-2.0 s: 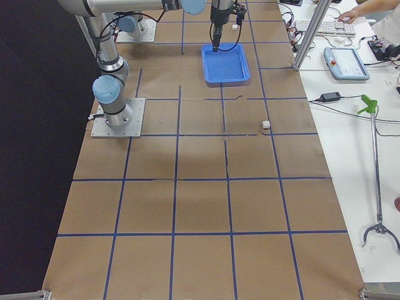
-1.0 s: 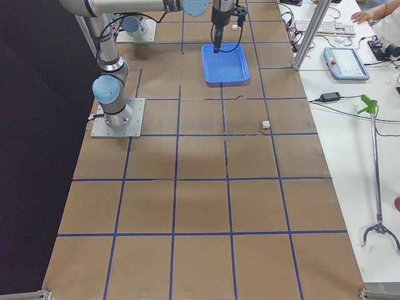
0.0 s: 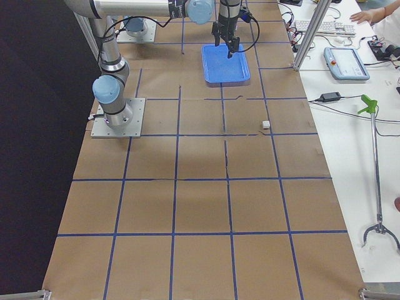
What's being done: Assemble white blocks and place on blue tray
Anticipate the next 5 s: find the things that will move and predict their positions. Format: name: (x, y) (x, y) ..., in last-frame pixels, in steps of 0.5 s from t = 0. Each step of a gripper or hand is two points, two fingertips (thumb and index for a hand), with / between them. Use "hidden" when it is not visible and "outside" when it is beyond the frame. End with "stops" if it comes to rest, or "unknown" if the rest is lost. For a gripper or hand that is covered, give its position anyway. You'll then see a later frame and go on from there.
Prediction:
small white block: hidden hidden hidden hidden (237, 26) (235, 35) (232, 48) (228, 53) (224, 58) (219, 62) hidden
right gripper (near arm): (229, 58)/(217, 46) (248, 72)/(229, 66) (258, 87)/(238, 83) (264, 102)/(247, 98) (270, 117)/(255, 114) (271, 124)/(260, 121) (269, 127)/(262, 124) (270, 124)/(263, 122) (271, 121)/(264, 119) (272, 119)/(265, 116) (266, 101)/(260, 99)
left gripper (far arm): outside outside outside outside (236, 29)/(236, 24) (233, 37)/(235, 33) (228, 49)/(234, 46) (224, 53)/(230, 51) (220, 57)/(227, 56) (216, 61)/(224, 61) (213, 44)/(223, 44)

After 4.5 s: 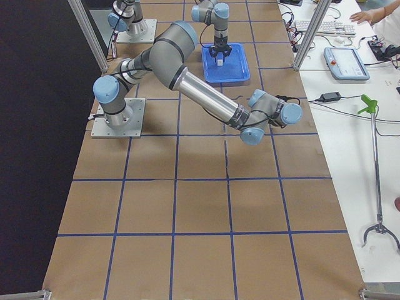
right gripper (near arm): (272, 119)/(265, 116) (266, 101)/(260, 99) (261, 84)/(255, 82) (254, 72)/(247, 69) (242, 69)/(236, 67) (231, 67)/(225, 65) (223, 66)/(217, 64) stops
left gripper (far arm): (216, 61)/(224, 61) (213, 44)/(223, 44) (210, 27)/(223, 26) (208, 15)/(223, 14) outside outside outside outside outside outside outside
human hand: (356, 16)/(350, 17) (356, 16)/(350, 17) (356, 16)/(350, 17) (356, 16)/(350, 17) (356, 16)/(350, 17) (356, 16)/(350, 17) (356, 16)/(350, 17) (356, 16)/(350, 17) (356, 16)/(350, 17) (364, 12)/(359, 12) (369, 10)/(365, 9)

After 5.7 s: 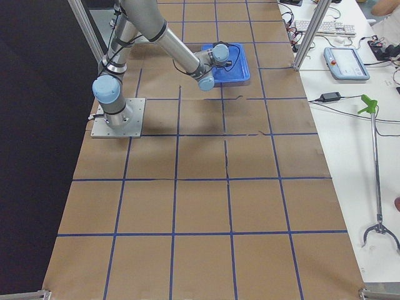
right gripper (near arm): (223, 64)/(216, 62) (223, 64)/(216, 62) (223, 64)/(216, 62) (223, 64)/(216, 62) (224, 64)/(215, 62) (228, 65)/(217, 62) (233, 66)/(220, 60) (239, 68)/(223, 59) (235, 65)/(223, 54) (227, 59)/(220, 48) (218, 54)/(217, 41)

